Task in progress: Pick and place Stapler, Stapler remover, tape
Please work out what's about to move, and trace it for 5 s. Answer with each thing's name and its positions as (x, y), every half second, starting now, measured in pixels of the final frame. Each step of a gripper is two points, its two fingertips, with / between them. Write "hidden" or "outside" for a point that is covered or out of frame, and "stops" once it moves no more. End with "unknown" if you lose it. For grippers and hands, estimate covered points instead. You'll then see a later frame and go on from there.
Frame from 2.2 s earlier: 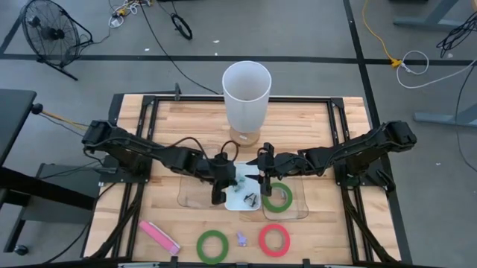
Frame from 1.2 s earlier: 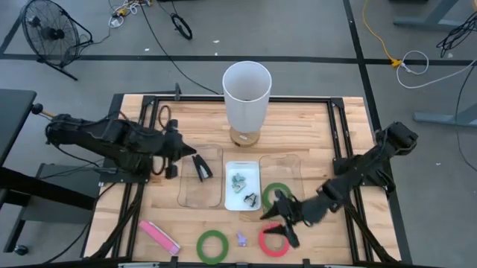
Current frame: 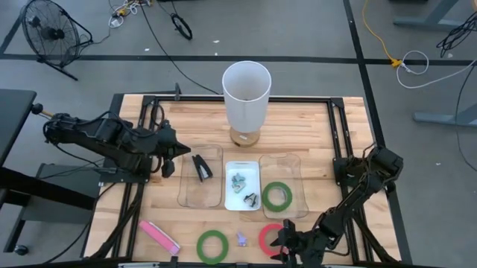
red tape roll: (274, 240) (274, 240) (274, 240) (275, 241) (274, 250) stops
robot's right gripper: (270, 258)/(270, 246) (273, 262)/(273, 251) (273, 261)/(273, 250) (274, 257)/(275, 251) (273, 263)/(273, 262) outside/(274, 267) outside outside/(278, 267) stops

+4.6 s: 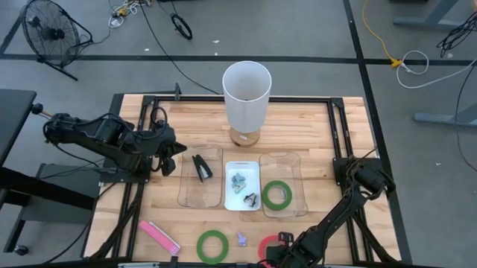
red tape roll: (274, 252) (276, 252) (277, 252) (272, 249) (270, 224) (271, 201) (279, 185) (282, 186) (281, 189) (279, 192) (278, 194)
robot's left gripper: (186, 148)/(186, 149) (186, 148)/(186, 149) (186, 148)/(186, 149) (186, 148)/(186, 149) (185, 148)/(186, 149) (185, 148)/(186, 149) (184, 147)/(184, 148) (184, 146)/(184, 147) (184, 146)/(184, 147) (184, 146)/(184, 147) (192, 176)/(192, 177)
robot's right gripper: outside/(278, 262) outside/(277, 266) (278, 267)/(278, 264) outside/(272, 266) (271, 257)/(271, 253) (269, 216)/(269, 213) (275, 202)/(276, 199) (279, 201)/(279, 198) (277, 203)/(279, 195) (271, 203)/(273, 196) (263, 209)/(263, 202)

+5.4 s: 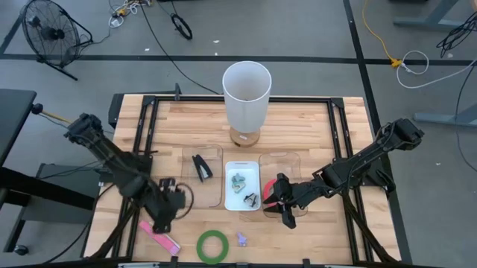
pink stapler: (160, 237) (160, 237) (160, 237) (160, 238) (161, 239) (162, 237) (162, 229) (160, 220) (158, 218) (159, 218) (161, 216)
robot's left gripper: (177, 210)/(177, 211) (157, 237)/(157, 238) (159, 235)/(158, 241) (165, 233)/(159, 244) (168, 236)/(163, 245) (163, 243)/(157, 252) (164, 233)/(159, 242) (159, 227)/(159, 228) (160, 217)/(159, 218) (163, 203)/(162, 211) (166, 200)/(165, 208)

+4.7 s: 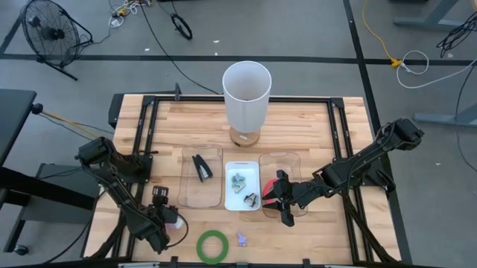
pink stapler: (160, 217) (162, 214) (163, 212) (165, 212) (169, 223) (186, 199) (196, 187) (205, 177) (205, 178) (204, 180) (205, 184)
robot's left gripper: (166, 201)/(164, 210) (164, 198)/(163, 205) (164, 197)/(163, 203) (162, 201)/(162, 203) (166, 215)/(166, 217) (181, 188)/(181, 190) (192, 166)/(193, 168) (193, 167)/(194, 168) (190, 167)/(193, 173) (196, 157)/(199, 162) (202, 179)/(202, 183)

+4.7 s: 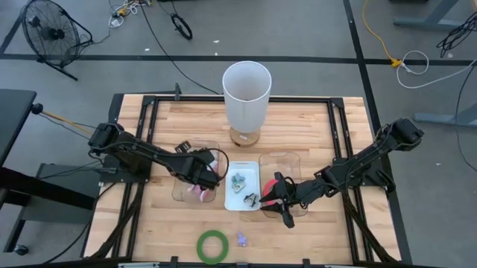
pink stapler: (204, 181) (205, 187) (206, 193) (206, 194) (207, 188) (208, 184) stops
black staple remover: hidden hidden (200, 178) (200, 178) (201, 170) stops
clear plastic tray: (197, 171) (198, 180) (199, 188) (199, 188) (200, 181) (201, 178) stops
robot's left gripper: (198, 157)/(200, 161) (202, 200)/(203, 204) (204, 213)/(204, 216) (199, 232)/(198, 236) (199, 215)/(199, 218) (202, 215)/(202, 219) (200, 234)/(200, 238) (200, 231)/(202, 241) (202, 228)/(206, 239) (204, 229)/(208, 239) (205, 233)/(206, 237)

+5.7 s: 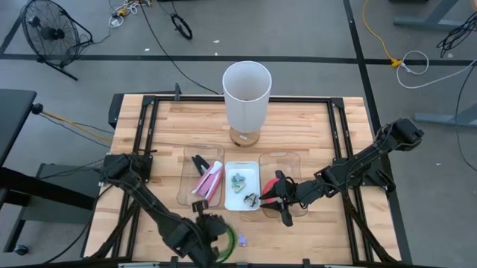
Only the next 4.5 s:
green tape roll: (221, 242) (235, 205) (240, 191) (240, 190) (241, 190) (240, 189) (238, 188) (242, 186) (260, 187) (279, 187)
robot's left gripper: (217, 221)/(218, 226) (229, 187)/(230, 192) (234, 174)/(236, 178) (233, 174)/(235, 178) (233, 173)/(235, 178) (233, 171)/(235, 176) (232, 170)/(234, 175) (228, 168)/(233, 177) (218, 171)/(222, 180) (217, 172)/(221, 181)
robot's right gripper: (260, 206)/(259, 199) (259, 206)/(258, 199) (256, 202)/(255, 195) (255, 200)/(255, 192) (257, 193)/(258, 186) (255, 194)/(255, 187) (248, 193)/(248, 187) (250, 192)/(250, 188) (269, 192)/(269, 188) (289, 191)/(291, 188)

